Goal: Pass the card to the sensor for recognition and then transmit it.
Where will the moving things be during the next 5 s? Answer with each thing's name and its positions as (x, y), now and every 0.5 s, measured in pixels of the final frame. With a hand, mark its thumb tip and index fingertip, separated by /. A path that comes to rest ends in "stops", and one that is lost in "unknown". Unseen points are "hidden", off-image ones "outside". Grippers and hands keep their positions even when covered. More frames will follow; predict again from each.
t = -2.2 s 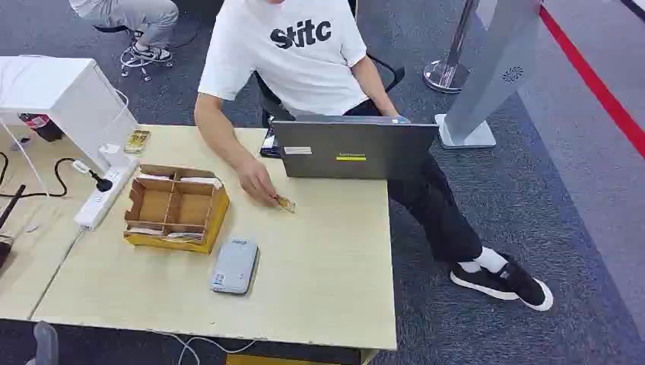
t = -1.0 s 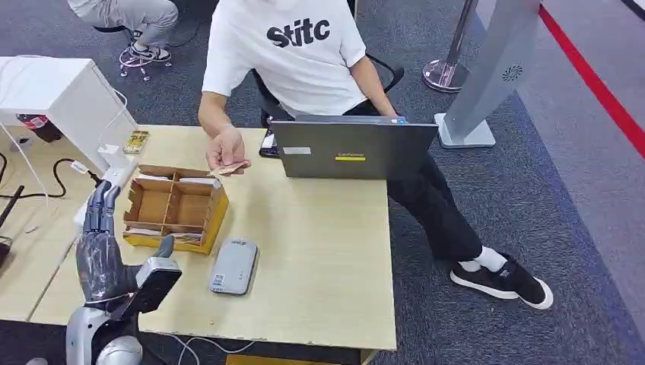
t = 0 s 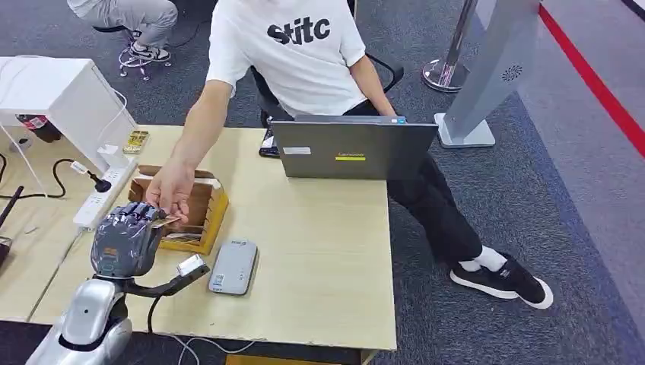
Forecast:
printed tan card: (166, 221) (195, 231) (219, 241) (235, 253) (239, 261) (238, 257) (218, 232) (195, 208) (194, 184) (231, 178) (254, 178)
robot hand: (158, 226)/(161, 213) (188, 235)/(187, 222) (218, 245)/(218, 232) (238, 257)/(239, 244) (243, 263)/(243, 250) (242, 259)/(244, 246) (218, 235)/(218, 223) (190, 212)/(189, 200) (195, 220)/(190, 180) (205, 237)/(200, 184) (204, 262)/(208, 207)
human hand: (165, 213)/(175, 221) (190, 176)/(182, 191) (202, 167)/(195, 182) (203, 168)/(197, 185) (203, 168)/(197, 186) (204, 168)/(198, 187) (203, 176)/(204, 195) (197, 191)/(207, 204) (191, 179)/(200, 185) (233, 174)/(233, 183) (260, 174)/(254, 185)

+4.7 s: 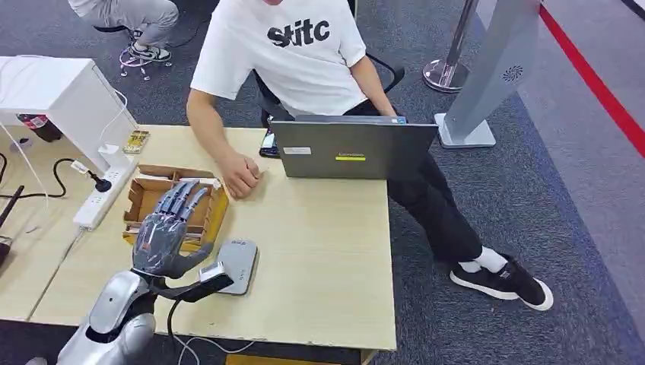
thin printed card: (184, 237) (184, 237) (184, 237) (184, 237) (184, 238) (184, 239) (182, 232) (178, 216) (174, 201) (192, 156) (250, 169)
robot hand: (210, 246)/(206, 190) (198, 268)/(206, 213) (186, 265)/(195, 212) (179, 261)/(188, 215) (179, 255)/(186, 223) (179, 248)/(184, 230) (176, 238)/(179, 227) (170, 222)/(172, 212) (164, 207)/(165, 198) (173, 214)/(161, 170) (136, 237)/(40, 202)
human hand: (258, 174)/(253, 185) (252, 173)/(245, 183) (219, 169)/(209, 180) (201, 167)/(191, 177) (201, 167)/(191, 177) (201, 167)/(192, 177) (195, 171)/(190, 180) (184, 180)/(186, 186) (173, 189)/(181, 193) (186, 153)/(197, 160) (252, 161)/(250, 175)

